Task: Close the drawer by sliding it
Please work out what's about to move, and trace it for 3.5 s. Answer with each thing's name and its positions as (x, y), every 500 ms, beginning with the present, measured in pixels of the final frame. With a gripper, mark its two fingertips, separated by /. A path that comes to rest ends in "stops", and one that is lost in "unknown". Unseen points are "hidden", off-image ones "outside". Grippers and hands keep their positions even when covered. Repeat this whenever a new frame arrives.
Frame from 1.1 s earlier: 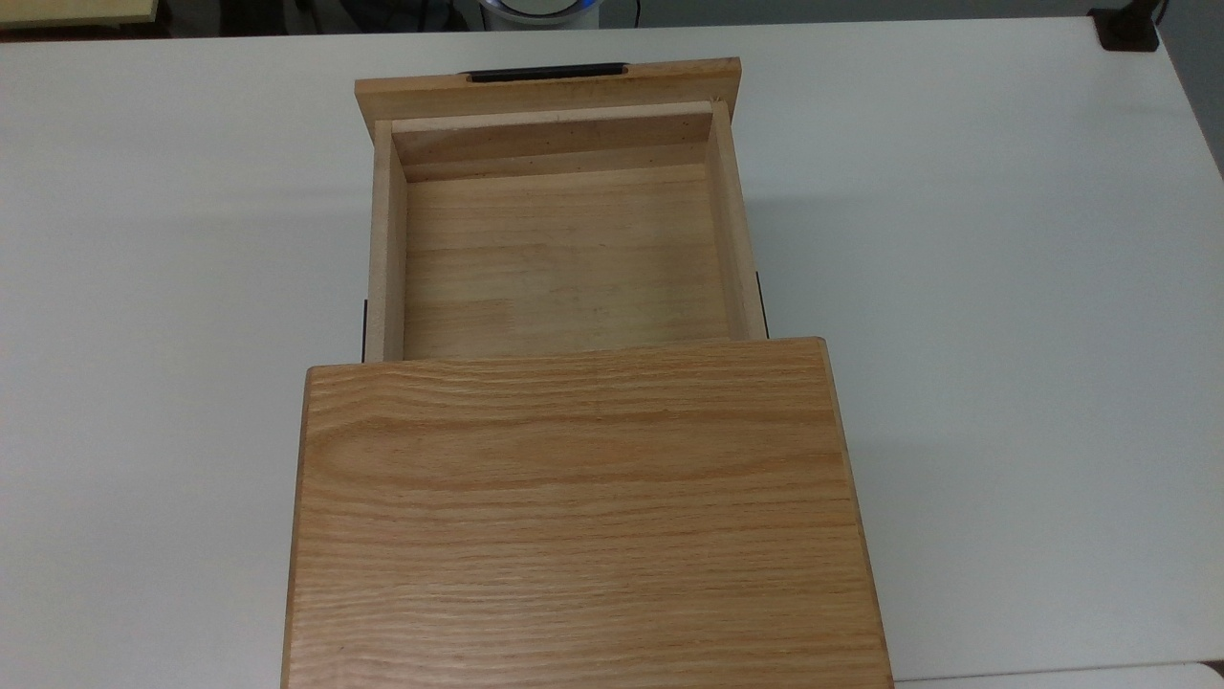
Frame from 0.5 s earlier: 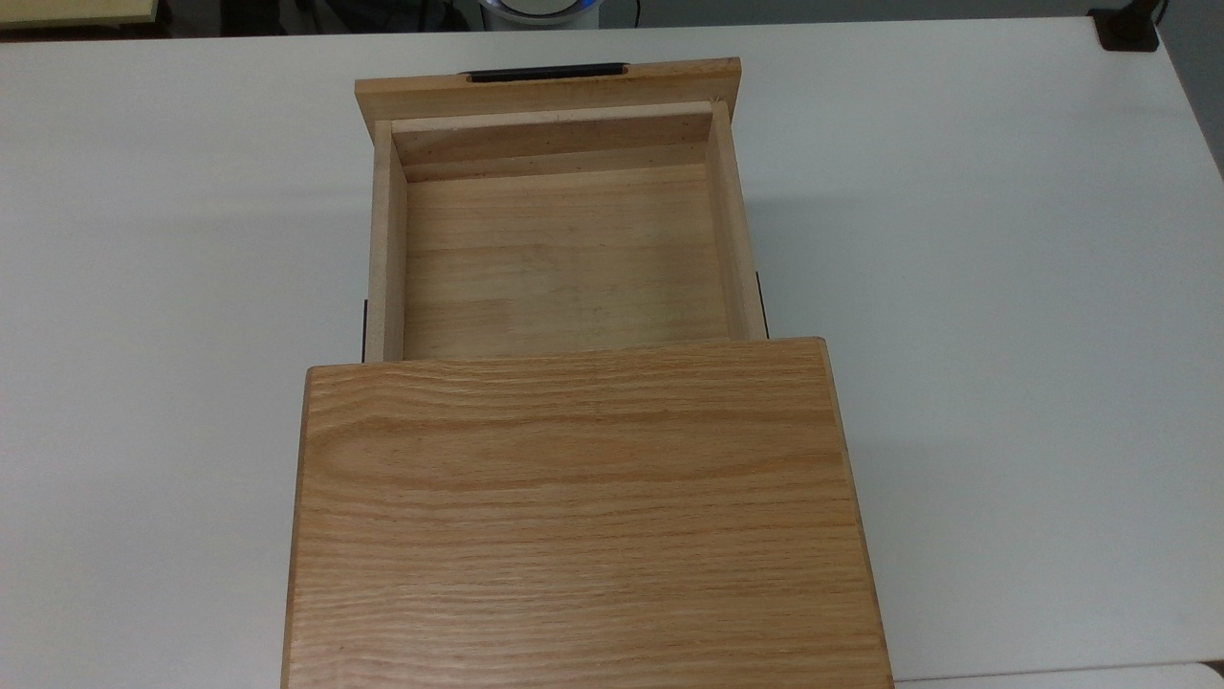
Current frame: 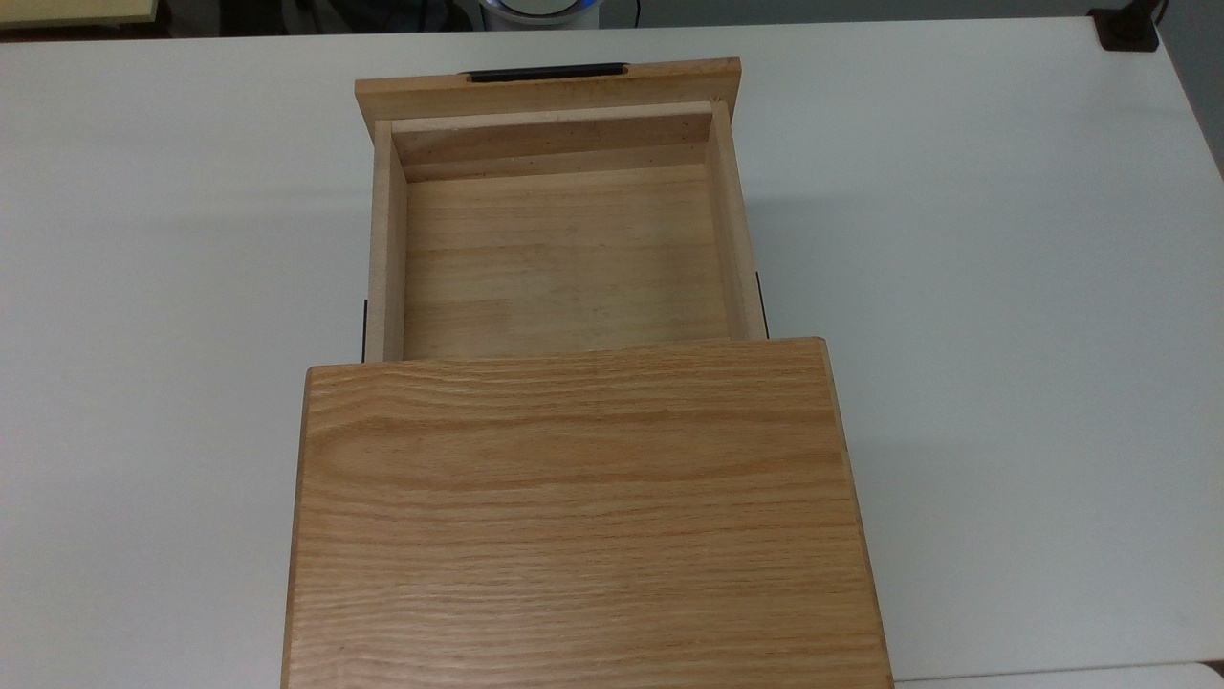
wooden drawer with black handle: (562, 245) (562, 245) (562, 245) (565, 289) (573, 394) (580, 515) (583, 551) (583, 551)
black robot gripper: outside outside (522, 31)/(532, 31) (559, 103)/(569, 103) (566, 205)/(576, 205) (561, 315)/(572, 315) (559, 333)/(570, 333) (547, 293)/(557, 293)

